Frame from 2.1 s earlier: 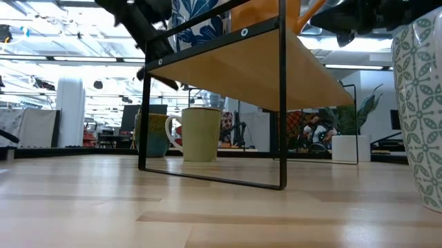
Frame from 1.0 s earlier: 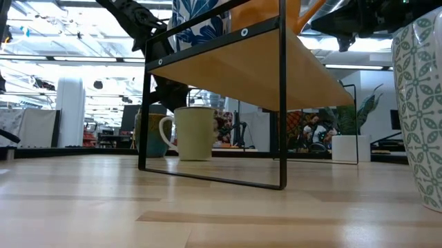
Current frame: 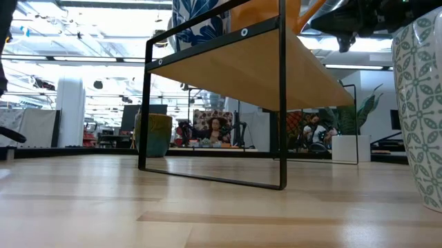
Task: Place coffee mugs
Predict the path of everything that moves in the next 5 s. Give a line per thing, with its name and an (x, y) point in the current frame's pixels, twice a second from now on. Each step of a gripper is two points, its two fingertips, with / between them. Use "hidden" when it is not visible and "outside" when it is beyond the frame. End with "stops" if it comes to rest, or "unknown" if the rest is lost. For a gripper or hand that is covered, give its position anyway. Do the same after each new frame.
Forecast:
robot's left gripper: (228, 32)/(228, 32) (248, 38)/(248, 38) (253, 37)/(253, 37) (254, 51)/(254, 50) (251, 52)/(254, 50) (239, 25)/(241, 23) (219, 34)/(221, 32) (162, 34)/(162, 31) (147, 33)/(147, 30) (147, 33)/(147, 30) (147, 30)/(145, 27)

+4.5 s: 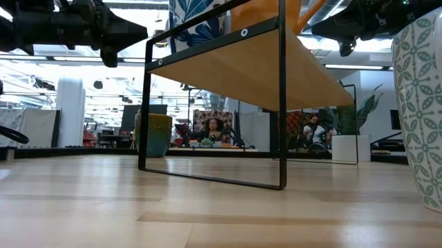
white mug with green pattern: (427, 109) (427, 109) (427, 109) (427, 109) (427, 109) (427, 109) (427, 109) (427, 109) (427, 109) (434, 107) (440, 86)
robot's right gripper: (314, 31)/(313, 33) (314, 31)/(313, 33) (314, 30)/(313, 32) outside outside outside/(427, 30) outside outside outside/(427, 84) outside outside

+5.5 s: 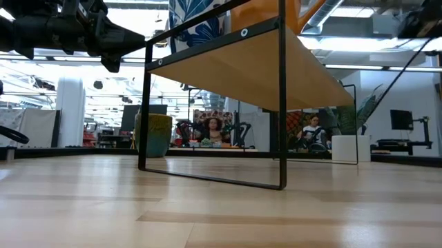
white mug with green pattern: hidden (341, 6) (333, 24) (325, 29) (316, 31) (309, 31) (308, 31) (309, 31) (303, 32) stops
robot's right gripper: outside outside/(356, 2) (330, 34)/(330, 35) (318, 43)/(319, 44) (309, 38)/(310, 42) (302, 36)/(303, 39) (302, 33)/(303, 37) (304, 31)/(306, 36) (302, 26)/(305, 40) (305, 12)/(307, 26) (342, 14)/(343, 22)

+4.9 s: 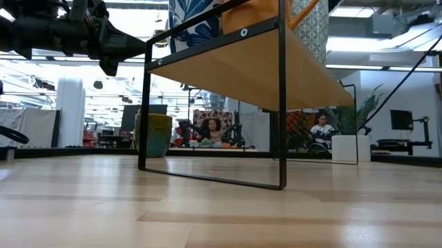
teal and olive glazed mug: (153, 135) (153, 135) (153, 135) (153, 135) (153, 135) (153, 135) (153, 135) (151, 135) (146, 135) stops
robot's left gripper: (147, 47)/(146, 44) (147, 50)/(147, 47) (147, 47)/(147, 44) (147, 49)/(147, 47) (147, 50)/(147, 48) (147, 55)/(148, 52) (158, 79)/(161, 79) (161, 116)/(168, 116) (161, 116)/(168, 116) (155, 113)/(161, 113) (143, 125)/(149, 125)
robot's right gripper: (332, 10)/(331, 19) (345, 33)/(345, 44) (334, 42)/(330, 53) (337, 23)/(332, 37) (337, 24)/(332, 36) (337, 24)/(331, 36) (337, 24)/(331, 37) (333, 29)/(329, 40) stops

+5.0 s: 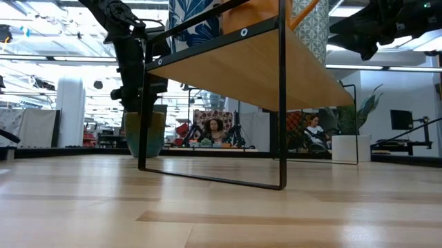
teal and olive glazed mug: (144, 134) (136, 134) (156, 105) hidden hidden hidden hidden hidden hidden hidden (399, 109)
robot's left gripper: (143, 125)/(149, 125) (148, 125)/(150, 125) (178, 77)/(179, 77) (232, 34)/(233, 34) (275, 35)/(276, 34) (280, 28)/(281, 27) outside outside outside outside (403, 58)/(402, 57)
robot's right gripper: (330, 31)/(327, 42) (330, 28)/(327, 40) (329, 21)/(326, 34) stops

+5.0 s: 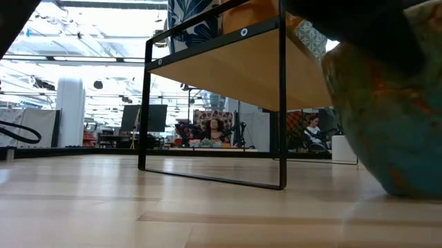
white mug with green pattern: (303, 32) hidden hidden (293, 34) stops
teal and olive glazed mug: (399, 109) (375, 107) (360, 107) (383, 110) (390, 110) (391, 110) (391, 110) (391, 110) (391, 110) (391, 110) (402, 88)
wooden shelf with black frame: (251, 83) (247, 85) (243, 86) stops
orange watering can: (260, 13) (252, 16) (245, 18) stops
robot's left gripper: (403, 58)/(402, 57) (326, 99)/(325, 99) (336, 92)/(329, 93) (360, 76)/(353, 76) (367, 19)/(364, 12) outside outside outside outside outside outside
robot's right gripper: (328, 19)/(326, 33) (328, 19)/(326, 33) (328, 18)/(326, 33) (328, 18)/(326, 32) (328, 19)/(326, 33) (331, 14)/(327, 29) (358, 3)/(347, 27) (379, 10)/(371, 35) (382, 78)/(376, 91) (392, 93)/(381, 107) (383, 104)/(381, 106)

